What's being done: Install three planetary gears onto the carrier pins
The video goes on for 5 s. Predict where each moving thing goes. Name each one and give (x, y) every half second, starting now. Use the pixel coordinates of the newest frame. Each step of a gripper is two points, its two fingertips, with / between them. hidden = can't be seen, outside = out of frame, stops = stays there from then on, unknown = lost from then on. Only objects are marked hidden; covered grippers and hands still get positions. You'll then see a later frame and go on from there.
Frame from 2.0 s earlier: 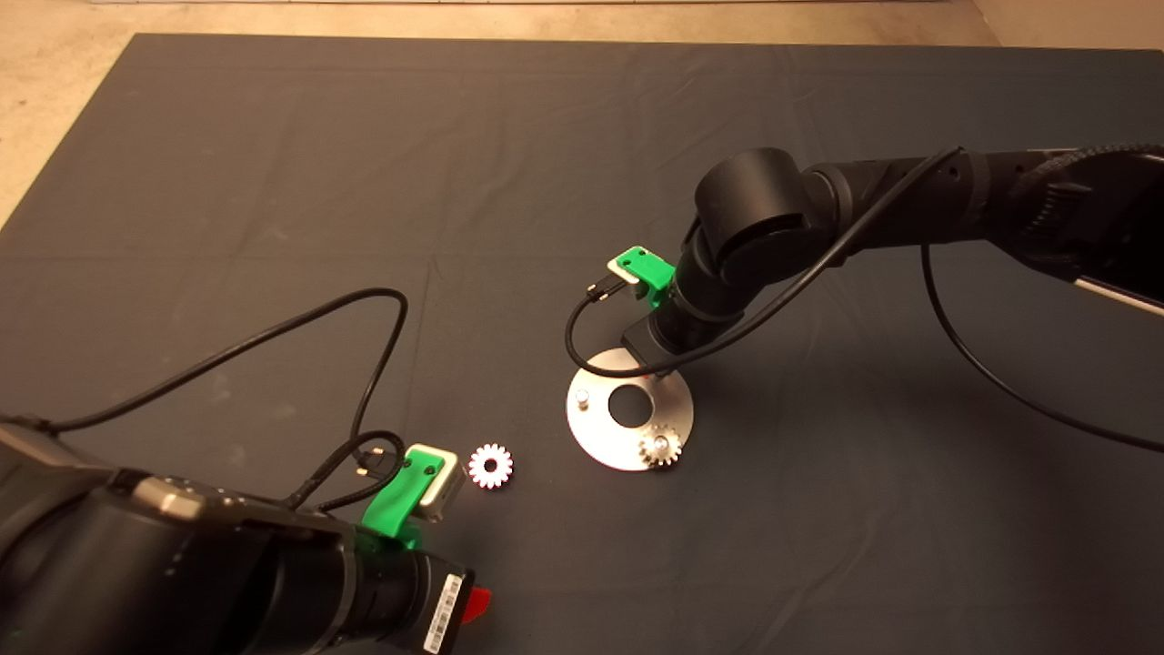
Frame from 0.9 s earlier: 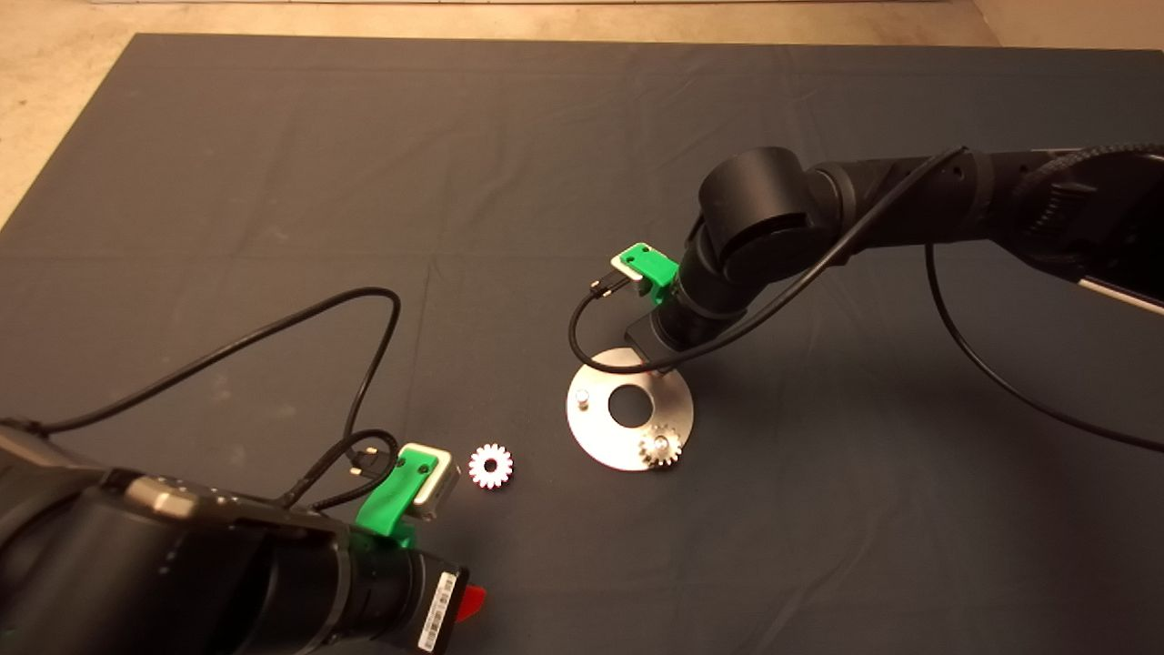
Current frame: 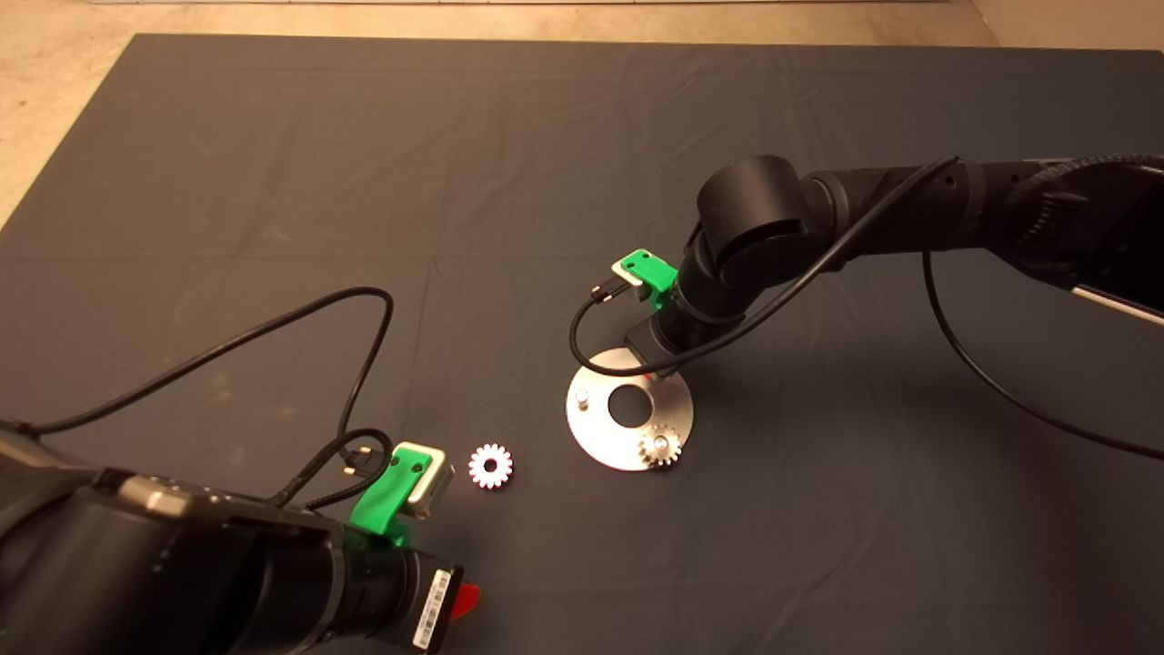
robot's left gripper: (410, 578)/(465, 595) (409, 578)/(464, 595) (409, 577)/(464, 595) (409, 577)/(464, 595) (409, 577)/(464, 595) (409, 577)/(464, 595) (412, 567)/(468, 585) (401, 534)/(453, 566) (417, 469)/(463, 501) (467, 450)/(509, 482) (482, 460)/(524, 492)
robot's right gripper: (650, 366)/(673, 350) (649, 369)/(672, 354) (649, 369)/(673, 354) (647, 367)/(674, 349) (643, 369)/(680, 345) (643, 365)/(681, 341) (786, 320)/(832, 297) (947, 528)/(998, 503) stops

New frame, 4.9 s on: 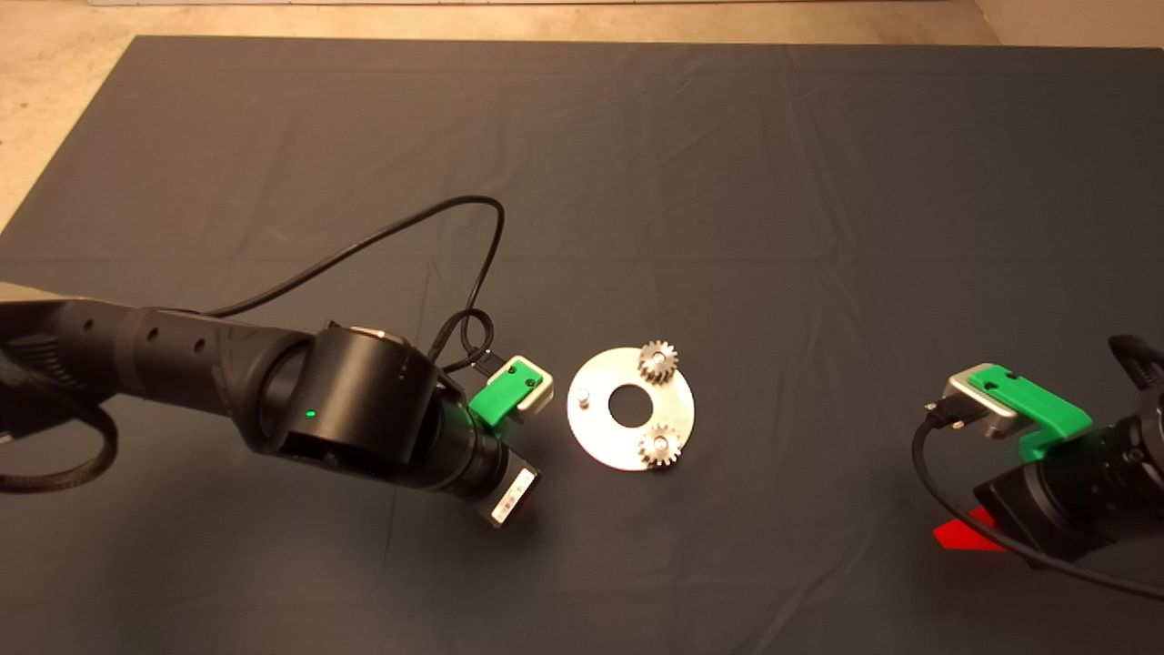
robot's left gripper: (481, 460)/(523, 491) (485, 459)/(525, 491) (475, 450)/(514, 484) (476, 455)/(514, 489) (479, 457)/(516, 491) (478, 460)/(512, 491) (477, 457)/(511, 488) (482, 460)/(508, 484) (482, 461)/(505, 481) (477, 468)/(497, 487) (491, 473)/(510, 493)
robot's right gripper: (946, 536)/(997, 512) (949, 537)/(1000, 513) (950, 537)/(1001, 513) (950, 537)/(1001, 513) (950, 537)/(1001, 513) (949, 538)/(1001, 513) (953, 542)/(1014, 513) stops

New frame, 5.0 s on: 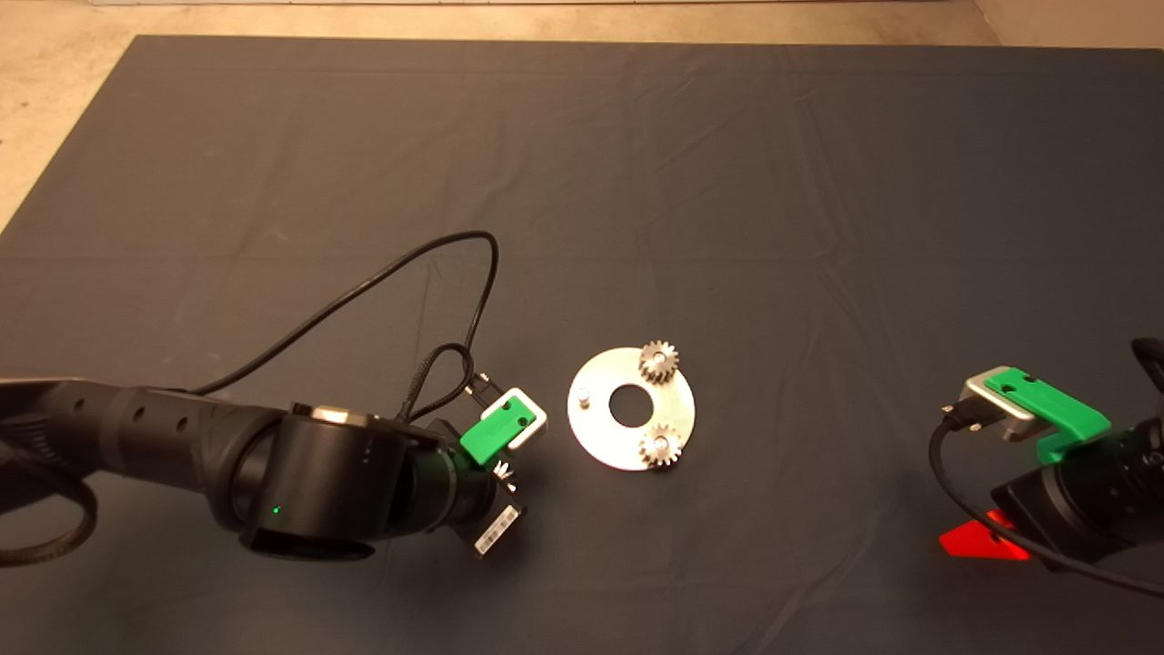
small silver gear: (493, 477) (537, 449) (551, 420) hidden hidden hidden hidden hidden hidden hidden hidden
robot's left gripper: (491, 473)/(510, 493) (526, 451)/(543, 474) (543, 424)/(557, 446) (550, 409)/(564, 431) (557, 388)/(571, 409) (567, 385)/(581, 406) (577, 383)/(591, 404) stops
robot's right gripper: (953, 544)/(1022, 512) (953, 544)/(1022, 512) (954, 544)/(1023, 512) (956, 544)/(1025, 512) (956, 544)/(1025, 512) (959, 543)/(1028, 513) (964, 544)/(1035, 514) (974, 545)/(1044, 515) stops

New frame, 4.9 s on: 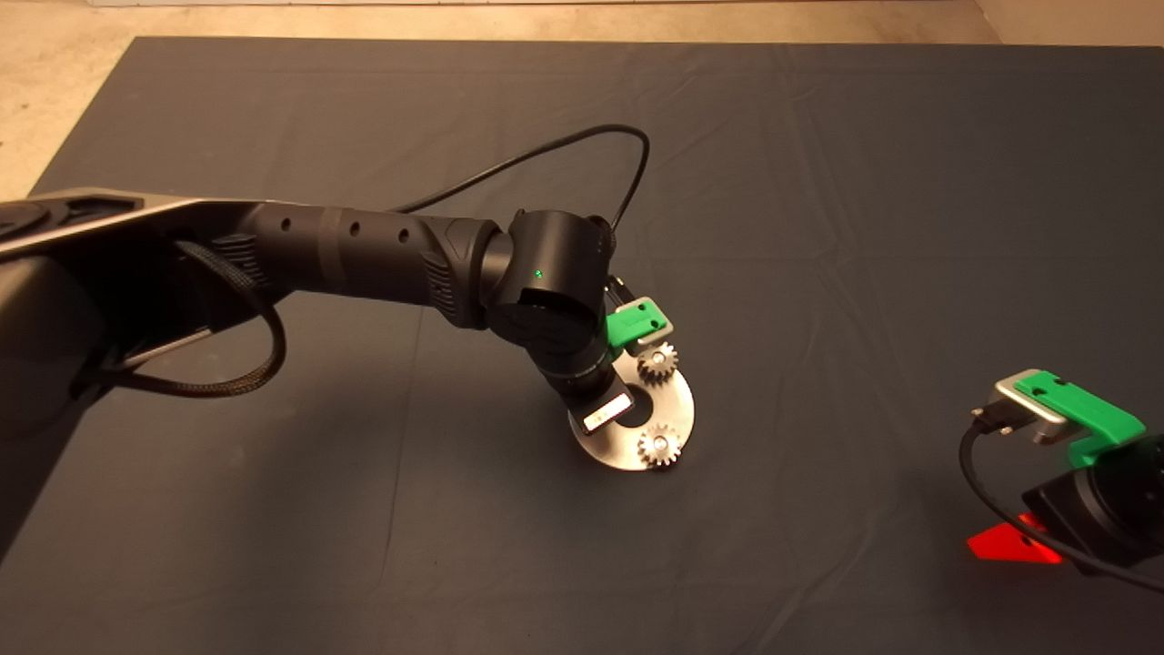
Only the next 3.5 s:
robot's left gripper: (580, 386)/(595, 406) (580, 386)/(595, 407) (580, 388)/(595, 408) (580, 395)/(594, 415) (581, 401)/(595, 422) (578, 402)/(593, 423) (574, 401)/(593, 428) (575, 398)/(600, 435)

